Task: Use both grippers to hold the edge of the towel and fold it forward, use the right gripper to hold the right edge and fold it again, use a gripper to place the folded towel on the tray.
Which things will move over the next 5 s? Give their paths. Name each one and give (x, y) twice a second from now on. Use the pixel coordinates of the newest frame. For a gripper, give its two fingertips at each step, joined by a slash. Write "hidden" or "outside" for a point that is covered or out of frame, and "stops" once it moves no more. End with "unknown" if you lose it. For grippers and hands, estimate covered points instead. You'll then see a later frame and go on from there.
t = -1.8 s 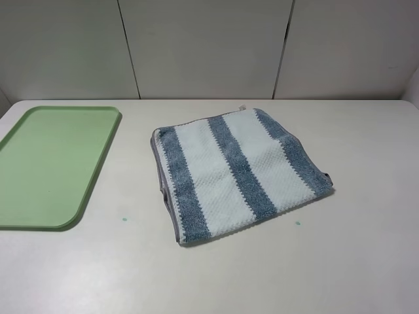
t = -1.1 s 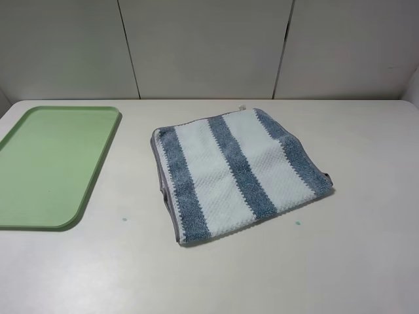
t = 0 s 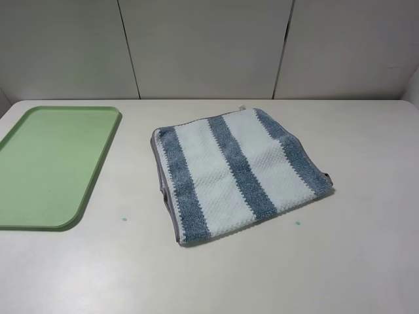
left gripper: outside outside outside outside (75, 260)/(68, 191) (87, 252)/(81, 186) (110, 236)/(105, 177) (137, 235)/(135, 181) (171, 240)/(174, 190) (189, 245)/(194, 197) (201, 248)/(207, 201)
right gripper: outside outside outside outside (362, 174)/(403, 118) (349, 182)/(381, 127) (340, 189)/(361, 136) (337, 189)/(353, 138) (333, 185)/(348, 136) (331, 183)/(347, 134) (331, 181)/(347, 132)

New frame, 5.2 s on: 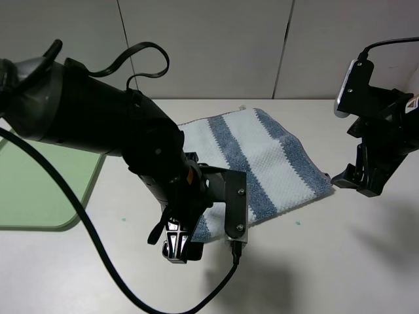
left gripper: (201, 247)/(207, 200) (202, 253)/(207, 209) (202, 256)/(208, 214) (196, 251)/(204, 215) (196, 237)/(201, 223) (204, 231)/(205, 226) stops
right gripper: (331, 181)/(347, 132) (330, 180)/(347, 132) (330, 179)/(346, 131) (330, 179)/(346, 131) (330, 179)/(346, 131) (330, 179)/(346, 131) (330, 180)/(347, 131) (331, 180)/(347, 131) (338, 183)/(350, 134) (350, 193)/(350, 145) (349, 201)/(342, 156)

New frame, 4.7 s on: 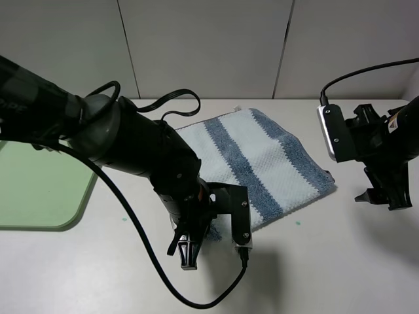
left gripper: (205, 231)/(206, 226) (205, 231)/(206, 226) (205, 231)/(206, 226) (206, 231)/(206, 226) (206, 231)/(206, 226) (206, 231)/(206, 226) (206, 231)/(206, 226) (206, 231)/(206, 226) (207, 230)/(208, 225) (211, 228)/(211, 223) (214, 221)/(214, 216)
right gripper: (355, 200)/(348, 153) (344, 202)/(337, 158) (334, 204)/(325, 164) (327, 204)/(318, 166) (323, 200)/(317, 173) (315, 190)/(314, 185) (314, 189)/(313, 185) stops

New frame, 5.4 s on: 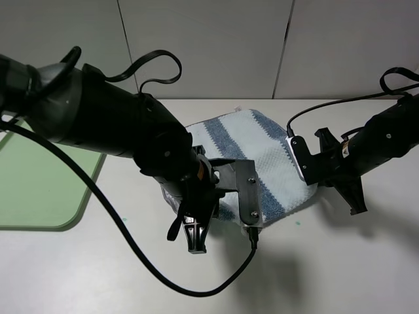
blue and white striped towel: (238, 171) (240, 167) (242, 164) (247, 167) (251, 169) (250, 169) (247, 167) (240, 167) (234, 171) (231, 169) (228, 166)
left gripper: (216, 212)/(216, 207) (215, 203)/(215, 198) (213, 188)/(212, 183) (205, 182)/(204, 176) (201, 177)/(200, 171) (197, 169)/(195, 163) (184, 152)/(182, 146) (170, 143)/(169, 138) (166, 148)/(164, 143) (166, 152)/(165, 147) (162, 145)/(161, 141)
right gripper: (318, 184)/(316, 181) (326, 173)/(325, 170) (340, 161)/(338, 157) (356, 158)/(355, 153) (364, 157)/(363, 152) (360, 149)/(359, 144) (347, 135)/(347, 130) (328, 130)/(329, 125) (312, 130)/(313, 124) (301, 122)/(302, 118) (290, 119)/(290, 114)

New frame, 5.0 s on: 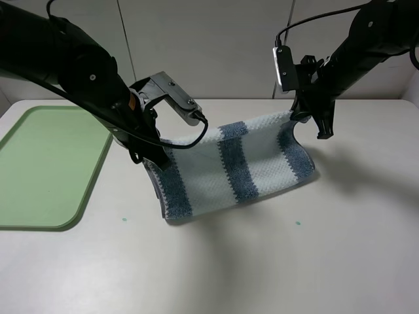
left gripper: (162, 146)/(161, 141) (161, 142)/(160, 138) (163, 145)/(159, 138) (164, 153)/(162, 139) (163, 162)/(168, 141) (161, 165)/(176, 145) (161, 165)/(176, 145) (161, 164)/(177, 144) (157, 166)/(175, 144) (150, 156)/(170, 133) (131, 136)/(155, 107)
right gripper: (290, 119)/(291, 114) (288, 117)/(289, 112) (284, 119)/(287, 113) (277, 123)/(284, 112) (274, 120)/(285, 109) (274, 120)/(285, 109) (273, 116)/(284, 104) (271, 116)/(282, 103) (268, 116)/(278, 101) (267, 118)/(277, 102) (267, 113)/(279, 95)

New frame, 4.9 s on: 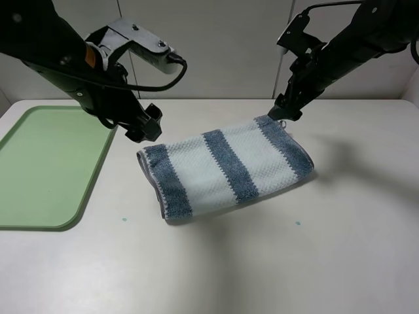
left gripper: (137, 141)/(159, 113) (105, 113)/(134, 80) outside outside outside outside outside outside outside outside outside
right gripper: (267, 115)/(278, 97) (268, 105)/(280, 86) (268, 105)/(280, 86) (267, 106)/(279, 86) (267, 106)/(279, 86) (267, 106)/(279, 86) (267, 106)/(279, 86) (267, 106)/(278, 85) (266, 105)/(277, 85) stops

